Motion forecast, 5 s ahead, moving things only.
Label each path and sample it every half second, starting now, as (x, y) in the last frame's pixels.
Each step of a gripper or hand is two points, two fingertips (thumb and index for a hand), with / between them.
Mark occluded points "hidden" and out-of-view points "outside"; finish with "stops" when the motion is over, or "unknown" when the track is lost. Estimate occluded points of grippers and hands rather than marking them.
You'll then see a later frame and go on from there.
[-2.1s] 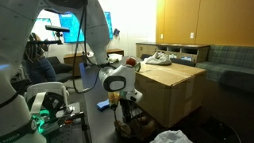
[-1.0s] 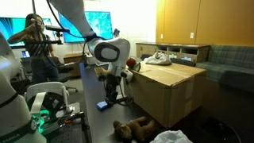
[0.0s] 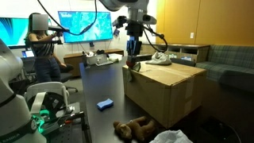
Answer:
dark rectangular eraser: (132, 63) (150, 61) (164, 59) (167, 60) (168, 66) (168, 70) stops
human hand on the left: (58, 33)/(61, 33) (64, 35)/(67, 35) (68, 37)/(71, 37) (69, 37)/(71, 37) (68, 35)/(70, 36) (67, 34)/(70, 35) (67, 38)/(69, 39) (66, 40)/(68, 42) (65, 42)/(67, 43) stops
gripper: (134, 63)/(130, 61) (154, 62)/(149, 61) (167, 63)/(160, 62) (167, 62)/(160, 61) (170, 62)/(159, 61) (168, 57)/(158, 56) (162, 54)/(152, 53) (160, 55)/(152, 52) (156, 58)/(150, 55) (155, 59)/(148, 56) (158, 63)/(152, 61)

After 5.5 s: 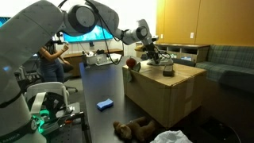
white towel: (160, 60) (160, 60) (159, 58) (156, 53) (155, 50) (147, 55) (131, 73) (122, 85) (119, 94) (118, 99) (117, 102)
human hand on the left: (66, 44)/(68, 45) (65, 38)/(67, 39) (62, 34)/(64, 34) (55, 28)/(57, 28) (48, 9)/(51, 10) (41, 9)/(44, 9) (42, 18)/(45, 19) (43, 29)/(45, 29) (40, 32)/(43, 33) (37, 33)/(40, 34) (38, 35)/(41, 35)
human hand on the right: (68, 63)/(69, 65) (68, 63)/(69, 66) (68, 64)/(69, 66) (68, 64)/(69, 67) (67, 65)/(68, 67) (66, 66)/(67, 68) (66, 66)/(66, 69) (65, 66)/(66, 69) stops
gripper: (157, 64)/(154, 63) (156, 64)/(155, 64) (156, 58)/(155, 58) (153, 45)/(152, 45) (151, 34)/(150, 35) (144, 33)/(142, 34) (124, 52)/(123, 52) (116, 69)/(114, 68) (115, 80)/(113, 80) (113, 83)/(111, 83) (112, 85)/(109, 83)

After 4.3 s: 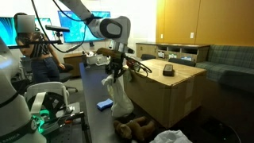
white towel: (119, 98) (117, 101) (115, 105) (114, 107) stops
human hand on the left: (37, 33)/(40, 34) (38, 34)/(41, 35) (39, 36)/(42, 36) (39, 37)/(42, 37) (34, 38)/(37, 38) (30, 39)/(32, 39) (26, 40)/(29, 40) (24, 42)/(27, 42) (23, 44)/(25, 44) outside outside
human hand on the right: (63, 66)/(64, 69) (64, 66)/(64, 69) (64, 67)/(64, 70) (63, 67)/(63, 70) (58, 66)/(58, 69) (53, 66)/(54, 69) (51, 65)/(52, 68) (52, 64)/(52, 67) stops
gripper: (114, 83)/(112, 82) (111, 84)/(109, 83) (115, 86)/(108, 82) (117, 86)/(108, 79) (112, 88)/(104, 80) (103, 97)/(96, 90) (98, 101)/(91, 96) (96, 100)/(91, 95) (97, 97)/(93, 92) (96, 97)/(93, 91) (95, 99)/(93, 93)

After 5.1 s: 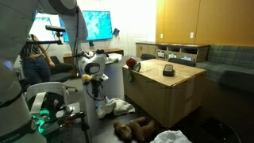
blue sponge: (103, 104) (103, 104) (103, 104) (103, 104) (103, 104) (104, 103) (104, 102) (104, 102) (104, 102) (104, 102) (103, 96)
gripper: (95, 100)/(93, 94) (96, 102)/(95, 96) (100, 105)/(99, 99) (104, 107)/(103, 101) (105, 108)/(103, 101) (105, 104)/(101, 97) (105, 102)/(100, 95) (106, 104)/(102, 97) (106, 104)/(103, 99) (106, 104)/(104, 99) (103, 100)/(101, 96)

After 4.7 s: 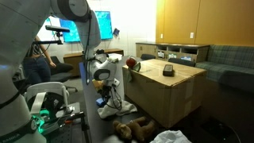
blue sponge: (104, 102) (103, 91) (103, 80) (111, 65) (124, 55) (134, 50) (138, 50) (143, 53) (146, 56) (148, 60) (148, 60)
human hand on the left: outside outside (46, 29)/(49, 30) (55, 32)/(58, 33) (63, 34)/(65, 34) (67, 35)/(70, 36) (70, 39)/(73, 40) (73, 41)/(75, 42) (72, 41)/(75, 42) (71, 41)/(74, 42) outside
human hand on the right: (55, 64)/(56, 67) (57, 65)/(57, 68) (58, 65)/(59, 68) stops
gripper: (105, 103)/(103, 99) (102, 96)/(99, 92) (105, 82)/(102, 79) (113, 66)/(111, 65) (127, 57)/(125, 56) (138, 52)/(135, 51) (141, 52)/(138, 51) (146, 55)/(143, 54) (150, 57)/(146, 55) (151, 56)/(146, 54) (153, 53)/(147, 51)

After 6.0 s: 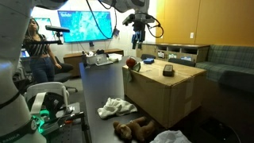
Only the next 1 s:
human hand on the right: (60, 66)/(62, 68) (58, 66)/(59, 69) (54, 68)/(54, 71)
gripper: (140, 49)/(135, 49) (128, 58)/(126, 56) (115, 72)/(116, 67)

